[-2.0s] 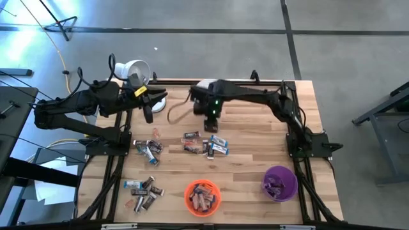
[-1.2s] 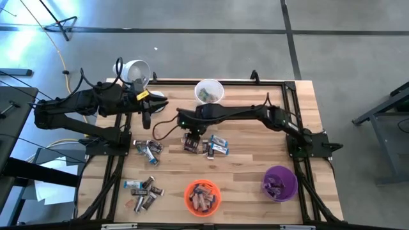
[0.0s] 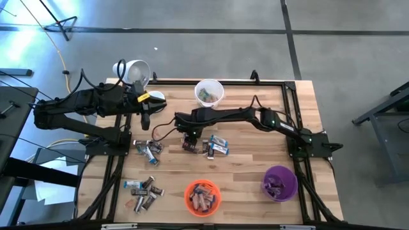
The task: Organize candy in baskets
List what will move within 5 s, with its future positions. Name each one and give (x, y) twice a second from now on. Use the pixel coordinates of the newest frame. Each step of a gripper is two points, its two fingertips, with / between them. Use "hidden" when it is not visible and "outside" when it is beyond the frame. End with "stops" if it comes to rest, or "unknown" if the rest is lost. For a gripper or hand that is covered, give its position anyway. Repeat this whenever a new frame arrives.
robot's right gripper: (190, 143)/(192, 138) (190, 146)/(192, 140) (191, 145)/(193, 141) (193, 146)/(193, 145) (194, 144)/(194, 144) (204, 139)/(205, 138) (207, 137)/(207, 137) (207, 137)/(207, 137) (209, 118)/(209, 117) (203, 97)/(203, 97) (209, 85)/(210, 84)

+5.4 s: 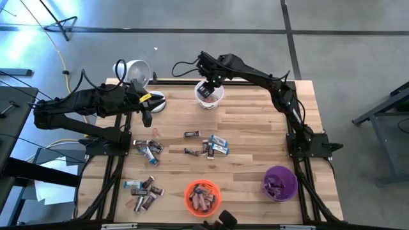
robot's left gripper: (163, 97)/(165, 100) (163, 97)/(164, 100) (163, 99)/(164, 102) (163, 99)/(164, 101) (162, 93)/(163, 95) (163, 84)/(164, 86) stops
robot's right gripper: (207, 89)/(212, 85) (214, 113)/(218, 110) (211, 141)/(215, 136) (211, 141)/(215, 136) (224, 140)/(226, 134) (228, 140)/(230, 135) (222, 141)/(223, 136) (222, 138)/(224, 133) (219, 139)/(222, 135) (218, 144)/(221, 140) (218, 148)/(221, 142)

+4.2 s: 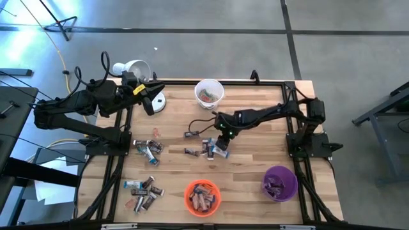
blue and white candy bar: (218, 142) (218, 141) (219, 140) (219, 139) (218, 136) (217, 134) hidden hidden (214, 183) hidden (201, 190)
robot's left gripper: (163, 83)/(164, 85) (164, 84)/(165, 86) (164, 85)/(165, 87) (164, 85)/(165, 87) (164, 85)/(165, 87) (164, 88)/(165, 90) (166, 103)/(167, 105) (167, 110)/(167, 113) stops
robot's right gripper: (219, 142)/(221, 138) (218, 145)/(221, 140) (218, 149)/(222, 143) (220, 145)/(222, 142) (217, 143)/(218, 142) (213, 135)/(214, 134) (214, 140)/(216, 139) (213, 167)/(215, 166) (213, 192)/(214, 191) (204, 202)/(205, 200) (206, 205)/(210, 200)

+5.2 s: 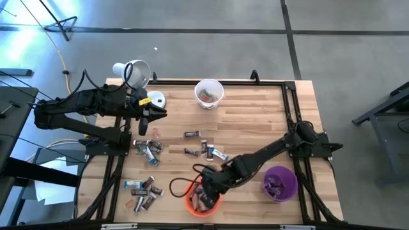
robot's left gripper: (167, 112)/(167, 114) (167, 105)/(167, 108) (165, 99)/(166, 101) (165, 97)/(166, 99) (166, 96)/(167, 98) (165, 95)/(166, 97) (165, 94)/(166, 96) (166, 90)/(167, 92) (166, 88)/(167, 90) (167, 91)/(168, 93) (167, 92)/(168, 94)
robot's right gripper: (208, 197)/(212, 192) (214, 170)/(218, 166) (219, 151)/(223, 147) (219, 145)/(222, 141) (218, 145)/(221, 140) (225, 146)/(227, 140) (228, 141)/(230, 136) (233, 146)/(235, 141) (224, 155)/(226, 150) (219, 157)/(222, 150) (220, 157)/(222, 150)

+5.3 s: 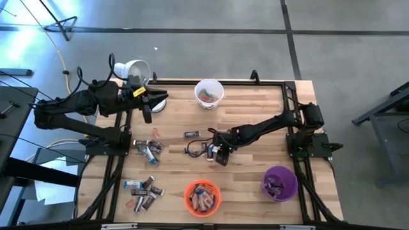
blue and white candy bar: (220, 151) (220, 150) (219, 149) hidden (209, 176) hidden (203, 198) stops
robot's left gripper: (167, 92)/(168, 94) (168, 93)/(169, 96) (167, 95)/(168, 98) (167, 101)/(167, 103) (167, 102)/(168, 104) (169, 110)/(169, 113) (171, 114)/(172, 117) (177, 116)/(177, 118) (176, 118)/(176, 121) (176, 111)/(176, 113) (177, 103)/(177, 106)
robot's right gripper: (220, 154)/(222, 148) (221, 153)/(221, 152) (220, 150)/(221, 149) (209, 160)/(210, 159) (209, 192)/(209, 191) (204, 195)/(205, 194) (200, 201)/(204, 196) (203, 191)/(207, 186) (210, 167)/(214, 162) (210, 156)/(214, 151) (210, 147)/(213, 141)

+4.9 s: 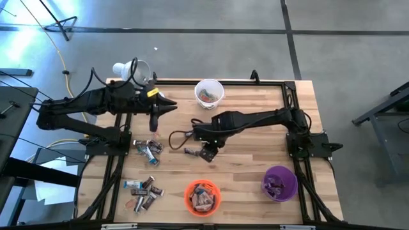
robot's right gripper: (210, 150)/(214, 145) (210, 145)/(212, 139) (208, 133)/(211, 127) (205, 138)/(209, 133) (204, 140)/(209, 139) (203, 150)/(208, 149) (203, 150)/(208, 148) (205, 150)/(206, 150) (211, 146)/(212, 146) (217, 149)/(218, 148) (237, 154)/(238, 154)

